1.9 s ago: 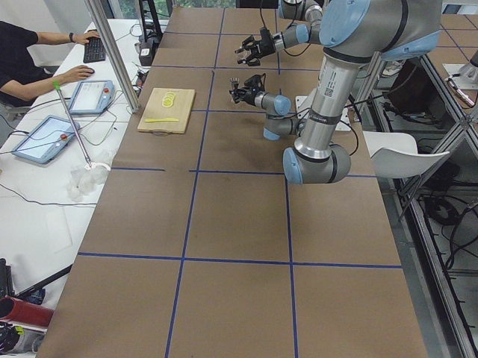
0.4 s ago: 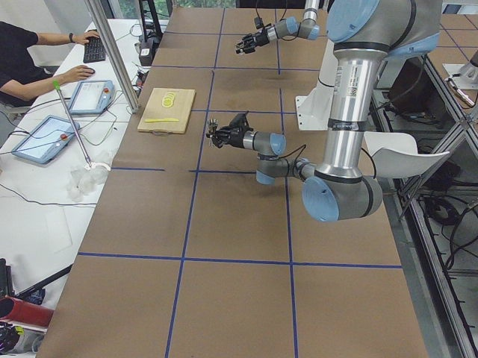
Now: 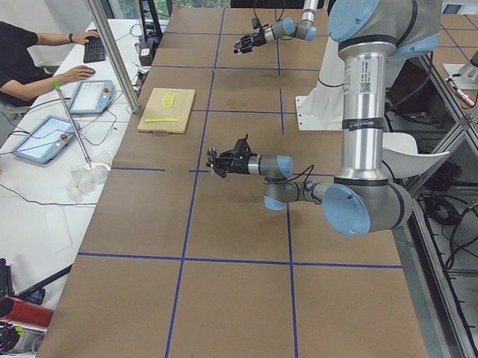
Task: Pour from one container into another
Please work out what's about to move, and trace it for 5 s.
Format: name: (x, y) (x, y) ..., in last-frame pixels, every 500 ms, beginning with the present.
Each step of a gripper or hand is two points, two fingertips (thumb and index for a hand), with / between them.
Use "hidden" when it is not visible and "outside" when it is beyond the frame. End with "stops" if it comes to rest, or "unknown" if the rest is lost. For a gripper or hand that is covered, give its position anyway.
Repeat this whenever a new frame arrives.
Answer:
steel jigger cup: (211, 158) (216, 170) (220, 181) (224, 186) (226, 187) (228, 189) (229, 190) stops
seated person's left-side hand: (87, 67)/(95, 71) (64, 62)/(72, 64) (42, 56)/(49, 57) (26, 53)/(26, 53) (16, 51)/(9, 52) (14, 51)/(14, 50) (13, 51)/(20, 49) outside outside outside (33, 84)/(39, 88)
seated person's right-side hand with wristwatch: (89, 42)/(100, 37) (67, 49)/(72, 45) (46, 55)/(43, 54) (30, 55)/(25, 53) (21, 52)/(14, 49) (19, 51)/(12, 49) (18, 51)/(10, 49) (35, 54)/(31, 51) (53, 57)/(53, 54) (63, 59)/(67, 57) (55, 59)/(59, 58)
standing person's hand: outside outside outside outside outside outside outside outside outside (54, 6)/(54, 11) (38, 17)/(38, 25)
robot's left gripper: (206, 165)/(208, 161) (205, 187)/(206, 182) (213, 190)/(215, 185) (219, 191)/(220, 187) (222, 192)/(223, 188) (225, 195)/(226, 191) (225, 195)/(226, 191) (225, 198)/(228, 187) (227, 201)/(232, 183) (229, 200)/(234, 183) (233, 204)/(239, 185)

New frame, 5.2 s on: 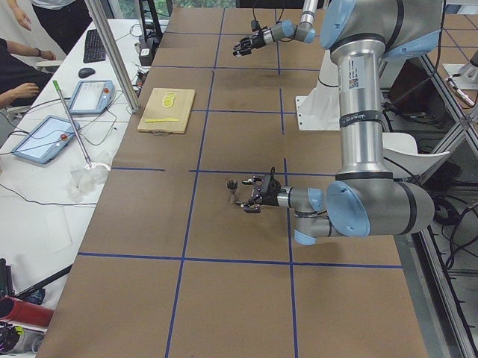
small clear glass: (237, 50) (237, 50) (237, 51) (237, 51) (237, 51) (237, 52) (237, 54) (236, 56) (236, 59) (236, 61) (237, 63)
seated person's left-side hand: (33, 84)/(39, 88) (1, 66)/(3, 70) outside outside outside outside outside outside outside outside outside
seated person's right-side hand with wristwatch: (51, 60)/(56, 59) (21, 47)/(26, 45) outside outside outside outside outside outside outside outside outside
standing person's hand: (31, 22)/(31, 31) (22, 24)/(20, 30) (33, 31)/(35, 38) (40, 34)/(43, 40) (48, 36)/(51, 42) (51, 37)/(55, 43) (53, 37)/(56, 43) (48, 35)/(50, 42) (42, 32)/(44, 40) (40, 29)/(41, 37) (38, 25)/(39, 34)
robot's left gripper: (236, 202)/(242, 183) (242, 201)/(249, 183) (243, 218)/(251, 198) (245, 239)/(252, 216) (237, 248)/(243, 224) (199, 239)/(204, 217) (170, 234)/(177, 212) (164, 229)/(171, 206) (155, 223)/(163, 200) stops
robot's right gripper: (232, 54)/(232, 49) (232, 54)/(232, 49) (232, 54)/(232, 50) (232, 54)/(232, 49) (233, 55)/(233, 50) (233, 55)/(232, 50) (233, 56)/(232, 52) (233, 60)/(232, 56) (232, 61)/(232, 57) (230, 65)/(231, 60) (232, 66)/(232, 62)

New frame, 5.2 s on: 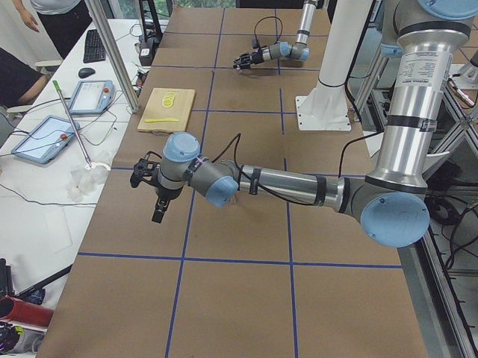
standing person's hand: (37, 24)/(38, 32) (36, 21)/(37, 29) (35, 19)/(37, 26) (35, 16)/(36, 23) (39, 14)/(40, 21) (36, 16)/(37, 23) (34, 15)/(35, 22) (33, 14)/(34, 21) (32, 14)/(33, 20) (34, 15)/(36, 22) (37, 16)/(38, 24)
robot's right gripper: (232, 67)/(233, 62) (234, 68)/(234, 64) (235, 69)/(234, 64) (235, 69)/(235, 65) (235, 69)/(235, 65) (236, 69)/(235, 65) (237, 70)/(236, 63) (239, 70)/(238, 62) (244, 66)/(243, 59) (248, 63)/(246, 56) (251, 58)/(248, 51)

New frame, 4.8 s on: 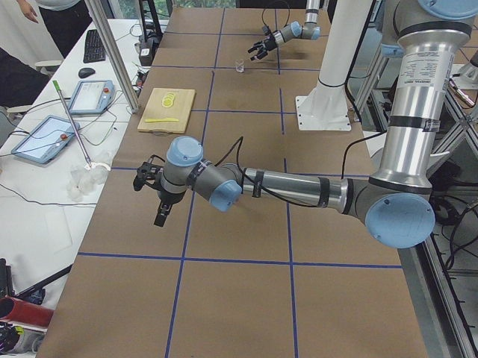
standing person's hand: (36, 16)/(37, 23) (38, 17)/(40, 24) (40, 18)/(41, 25) (38, 18)/(39, 25) (36, 18)/(38, 25) (37, 18)/(39, 26) (39, 19)/(40, 26) (41, 21)/(44, 29) stops
robot's left gripper: (159, 224)/(168, 201) (164, 231)/(173, 208) (165, 232)/(175, 210) (168, 236)/(177, 213) (170, 237)/(180, 214) (171, 252)/(182, 228) (190, 254)/(198, 230) (206, 259)/(215, 233) (202, 256)/(212, 231) (201, 251)/(211, 227) (200, 250)/(210, 226)
robot's right gripper: (250, 60)/(247, 53) (250, 55)/(247, 48) (241, 47)/(240, 42) (234, 36)/(233, 31) (230, 23)/(229, 16) (234, 15)/(231, 7) (240, 12)/(237, 5) (245, 14)/(243, 8) stops

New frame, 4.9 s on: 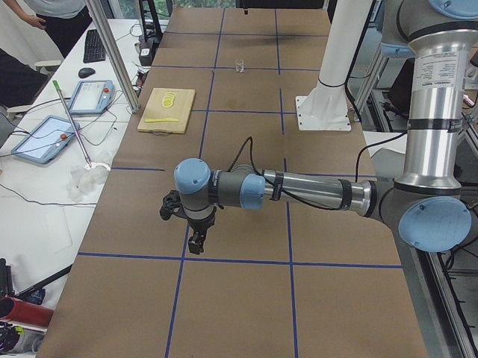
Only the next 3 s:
seated person's left-side hand: outside outside outside outside (41, 37)/(49, 40) (46, 40)/(53, 43) (56, 46)/(63, 49)
seated person's right-side hand with wristwatch: outside outside outside outside (45, 42)/(52, 44) (47, 46)/(54, 47) (55, 52)/(62, 52)
robot's left gripper: (200, 250)/(211, 226) (197, 247)/(208, 222) (194, 242)/(206, 218) (193, 246)/(206, 223) (194, 255)/(206, 231) stops

